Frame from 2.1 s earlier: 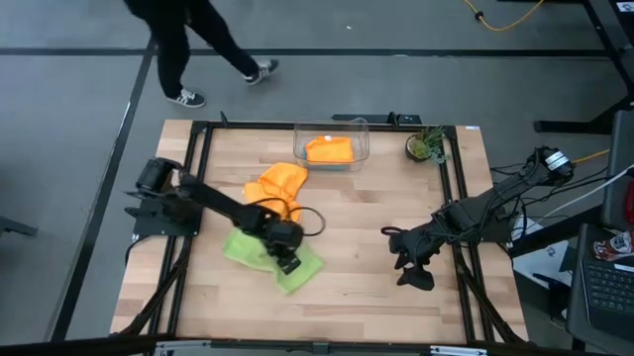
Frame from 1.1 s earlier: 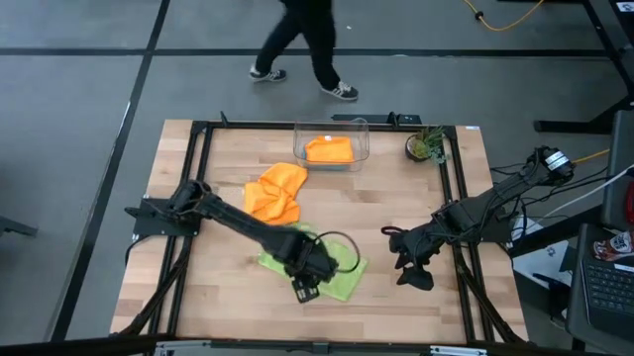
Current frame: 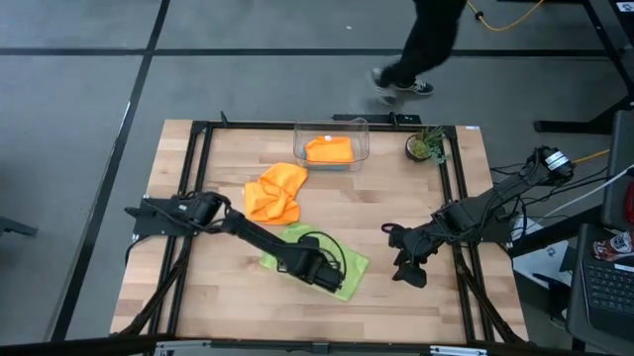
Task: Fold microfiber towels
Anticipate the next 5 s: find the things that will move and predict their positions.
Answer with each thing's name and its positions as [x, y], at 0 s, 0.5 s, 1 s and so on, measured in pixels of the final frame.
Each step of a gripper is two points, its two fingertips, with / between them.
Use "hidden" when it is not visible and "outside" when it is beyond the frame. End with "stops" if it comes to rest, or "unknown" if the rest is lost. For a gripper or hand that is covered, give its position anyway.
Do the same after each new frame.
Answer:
green microfiber towel: [314, 261] [321, 256] [320, 258] [308, 258] [298, 258] [298, 258] [298, 258] [299, 258] [306, 259] [306, 258] [297, 257]
robot's left gripper: [307, 266]/[318, 268] [324, 251]/[332, 259] [304, 254]/[303, 266] [298, 241]/[290, 250] [308, 263]/[313, 275] [295, 264]/[306, 268] [285, 242]/[295, 248] [289, 246]/[300, 249] [291, 253]/[301, 256] [306, 255]/[309, 265] [291, 255]/[288, 266]

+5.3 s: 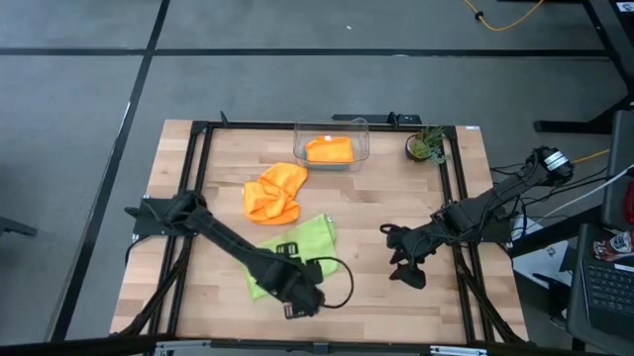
green microfiber towel: [291, 256] [291, 256] [291, 256] [291, 256] [291, 256] [291, 256] [293, 257] [308, 258] [328, 270] [335, 227] [341, 205]
robot's left gripper: [299, 273]/[301, 286] [265, 292]/[271, 303] [254, 297]/[261, 307] [254, 301]/[261, 311] [262, 291]/[269, 301] [260, 288]/[270, 301] [261, 288]/[266, 296] [273, 290]/[273, 290] [290, 278]/[290, 278] [307, 224]/[307, 224] [308, 222]/[308, 222]
robot's right gripper: [391, 280]/[391, 265] [366, 276]/[362, 258] [344, 281]/[339, 263] [336, 279]/[332, 262] [339, 278]/[336, 261] [341, 278]/[339, 261] [342, 274]/[341, 265] [352, 272]/[352, 271] [370, 253]/[370, 253] [373, 198]/[373, 198] [385, 201]/[385, 200]

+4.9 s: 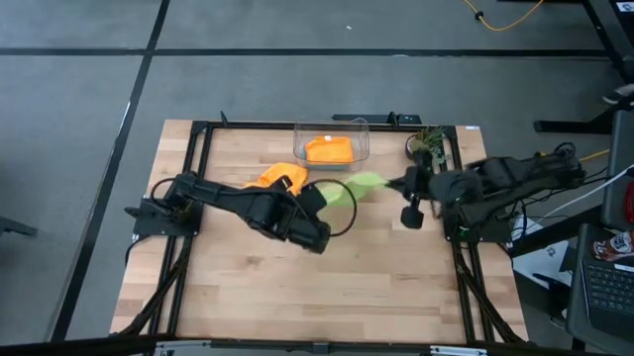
green microfiber towel: [341, 193] [341, 253] [344, 272] [344, 266] [344, 260] [343, 260] [343, 260] [341, 261] [338, 264] [335, 267] [333, 269]
robot's left gripper: [312, 209]/[312, 209] [307, 298]/[307, 298] [311, 305]/[311, 305] [315, 263]/[315, 263] [314, 252]/[314, 253] [305, 240]/[311, 247] [294, 272]/[301, 279] [295, 265]/[304, 271] [299, 256]/[307, 262] [296, 260]/[304, 267] [295, 262]/[304, 269]
robot's right gripper: [385, 186]/[385, 185] [387, 275]/[387, 275] [388, 291]/[388, 291] [387, 256]/[387, 255] [380, 241]/[381, 239] [378, 243]/[383, 233] [358, 264]/[361, 253] [340, 251]/[346, 244] [337, 251]/[342, 244] [332, 270]/[329, 261] [315, 258]/[313, 248]

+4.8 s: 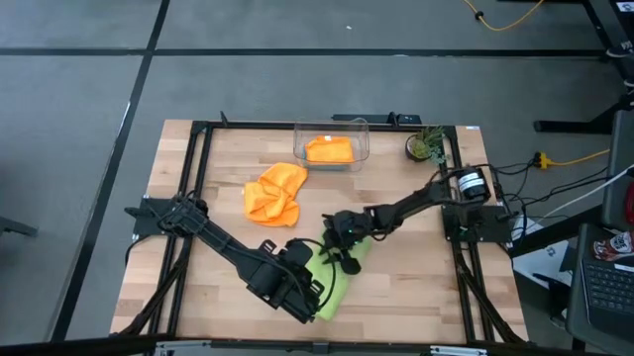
robot's left gripper: [295, 262]/[304, 269] [295, 263]/[304, 269] [297, 259]/[306, 265] [296, 260]/[305, 267] [296, 262]/[304, 268] [325, 288]/[331, 300] [328, 301]/[332, 320] [323, 300]/[326, 318] [327, 299]/[329, 317] [327, 305]/[328, 313] [327, 309]/[327, 309]
robot's right gripper: [323, 264]/[320, 255] [323, 256]/[326, 246] [327, 266]/[332, 258] [323, 285]/[319, 276] [321, 256]/[317, 247] [370, 278]/[366, 269] [378, 307]/[369, 290] [364, 307]/[355, 288] [362, 303]/[354, 285] [359, 298]/[353, 285] [361, 298]/[361, 297]

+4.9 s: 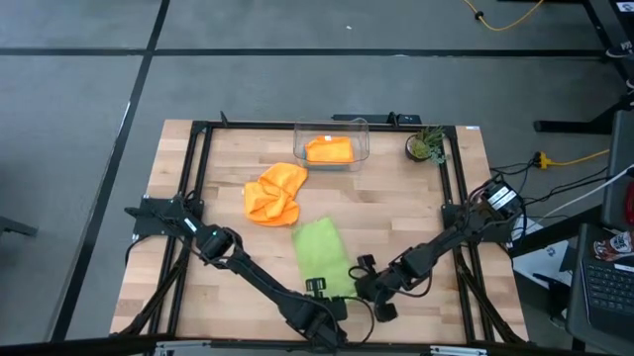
robot's left gripper: [327, 308]/[327, 309] [337, 328]/[337, 328] [323, 285]/[323, 285] [327, 266]/[327, 266] [326, 254]/[327, 260] [303, 252]/[307, 259] [308, 274]/[313, 282] [313, 273]/[318, 281] [328, 285]/[331, 295] [308, 278]/[314, 294] [303, 279]/[307, 296]
robot's right gripper: [359, 296]/[359, 295] [373, 310]/[373, 309] [353, 269]/[353, 268] [351, 256]/[351, 255] [351, 252]/[353, 243] [349, 246]/[351, 235] [351, 251]/[352, 241] [349, 252]/[350, 241] [363, 285]/[359, 267] [363, 290]/[360, 272] [355, 294]/[351, 275]

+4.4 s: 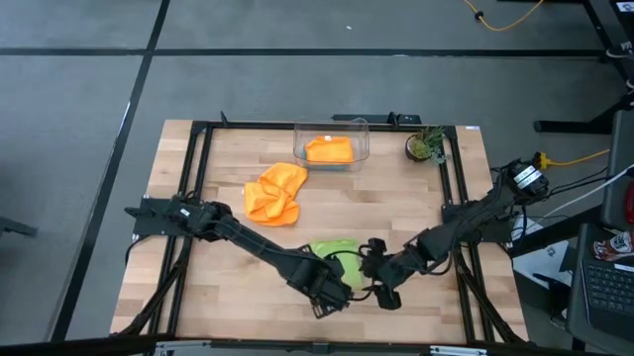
green microfiber towel: [336, 266] [336, 266] [336, 266] [336, 266] [336, 266] [336, 266] [336, 266] [336, 266] [339, 277] [342, 288] [344, 294]
robot's left gripper: [314, 276]/[320, 290] [294, 283]/[298, 299] [297, 260]/[300, 277] [316, 272]/[320, 288] [325, 280]/[327, 297] [323, 282]/[324, 298] [322, 284]/[323, 299] [318, 282]/[319, 293] [321, 296]/[321, 296] [332, 322]/[332, 322] [325, 316]/[325, 316]
robot's right gripper: [363, 290]/[360, 272] [355, 293]/[352, 274] [358, 299]/[352, 279] [357, 299]/[351, 280] [361, 297]/[356, 278] [359, 294]/[354, 276] [358, 293]/[354, 276] [358, 290]/[355, 278] [361, 291]/[361, 290] [368, 310]/[368, 309] [362, 301]/[361, 300]

